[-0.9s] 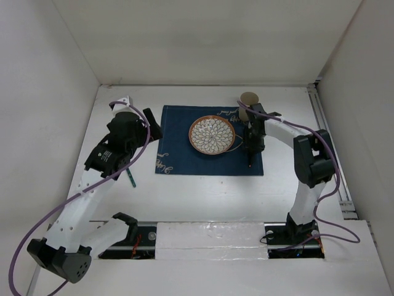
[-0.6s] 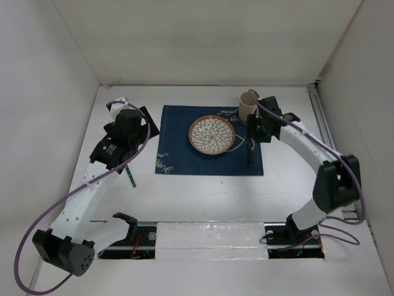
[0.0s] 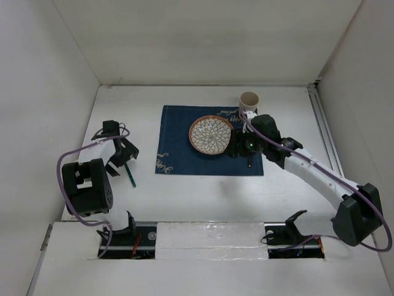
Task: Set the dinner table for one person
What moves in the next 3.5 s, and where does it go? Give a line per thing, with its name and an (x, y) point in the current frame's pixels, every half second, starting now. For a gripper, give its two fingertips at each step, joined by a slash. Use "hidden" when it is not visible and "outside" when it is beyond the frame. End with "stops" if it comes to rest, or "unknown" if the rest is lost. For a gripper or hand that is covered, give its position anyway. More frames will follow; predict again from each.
fork with green handle: (127, 167) (127, 166) (148, 152) (168, 139) (170, 142) stops
robot's left gripper: (119, 173)/(135, 158) (128, 171)/(131, 168) (139, 125)/(140, 125) (168, 143)/(169, 143) (171, 146)/(172, 146) (172, 149)/(174, 149) (157, 138)/(178, 135) (92, 132)/(115, 114)
robot's right gripper: (223, 152)/(234, 150) (219, 150)/(228, 148) (219, 149)/(228, 146) (226, 146)/(236, 143) (226, 146)/(236, 143) (226, 148)/(236, 146) (229, 145)/(247, 143) (300, 133)/(323, 138)

